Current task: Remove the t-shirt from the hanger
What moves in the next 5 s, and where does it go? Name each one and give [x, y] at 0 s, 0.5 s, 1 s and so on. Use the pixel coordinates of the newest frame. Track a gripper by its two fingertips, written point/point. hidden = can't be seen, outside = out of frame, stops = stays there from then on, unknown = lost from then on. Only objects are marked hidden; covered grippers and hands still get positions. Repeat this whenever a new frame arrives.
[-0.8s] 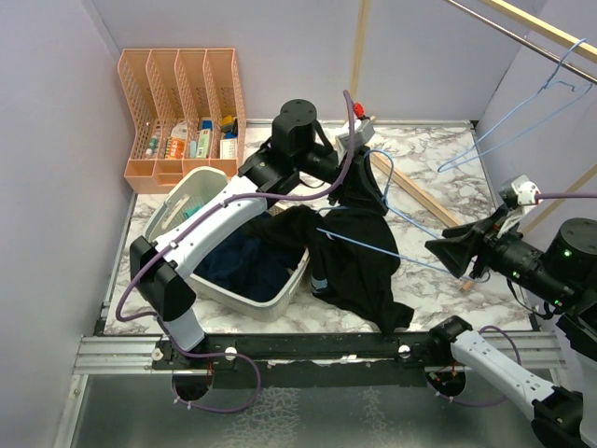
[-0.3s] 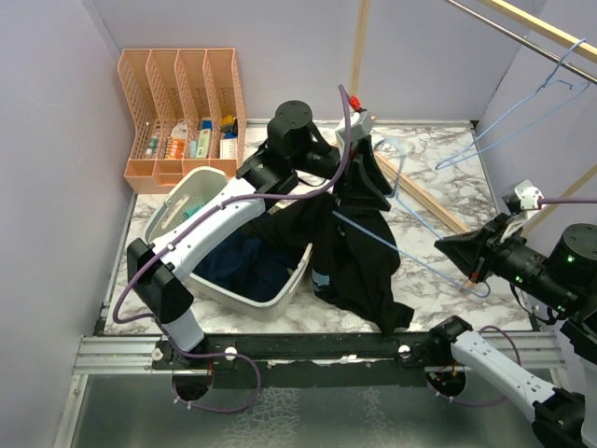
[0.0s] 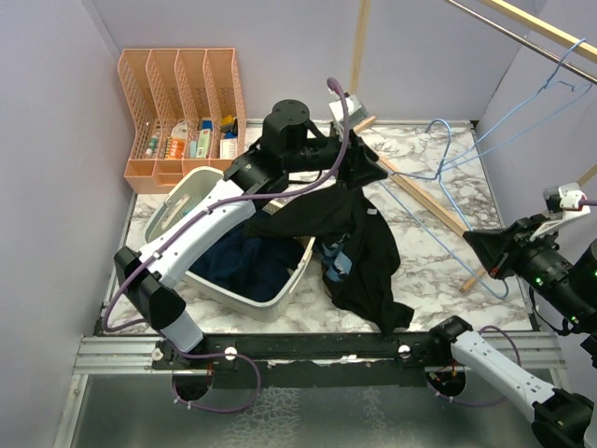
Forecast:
black t-shirt: [347, 250] [353, 258] [354, 259] [354, 259] [354, 259] [354, 259] [354, 259] [356, 259] [346, 246] [320, 211] [287, 183]
light blue wire hanger: [440, 205] [430, 196] [439, 114] [443, 93] [449, 76] [455, 71] [461, 66] [458, 68] [453, 69] [450, 67] [448, 66]
robot's left gripper: [380, 159]/[388, 172] [326, 179]/[338, 191] [299, 199]/[311, 212] [297, 204]/[309, 216] [294, 200]/[313, 220] [322, 182]/[345, 206] [349, 217]/[367, 243] [346, 237]/[364, 262] [356, 255]/[357, 257] [359, 211]/[359, 212] [289, 127]/[290, 128]
robot's right gripper: [466, 228]/[466, 228] [457, 217]/[457, 217] [457, 139]/[457, 139] [462, 96]/[462, 96] [442, 92]/[462, 102] [474, 170]/[500, 163] [463, 231]/[484, 210] [460, 238]/[481, 218] [463, 239]/[485, 219] [456, 236]/[479, 218] [449, 235]/[472, 217]

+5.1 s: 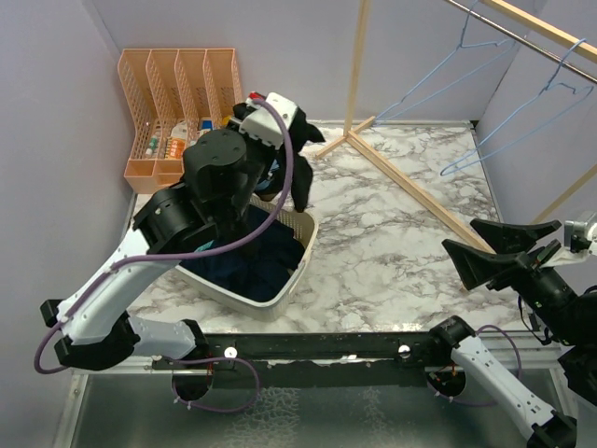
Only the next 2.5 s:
black t-shirt: [266, 188] [260, 224] [260, 245] [255, 249] stops
light blue wire hanger: [450, 68] [451, 72] [457, 79] stops
robot's left gripper: [264, 129]/[265, 130] [238, 184]/[239, 185] [248, 234]/[249, 234] [255, 244]/[269, 247] [246, 207]/[279, 215] [207, 213]/[244, 220]
robot's right gripper: [447, 234]/[470, 217] [425, 225]/[448, 211] [413, 223]/[436, 211] [405, 224]/[427, 213] [373, 234]/[397, 226] [365, 229]/[391, 224]

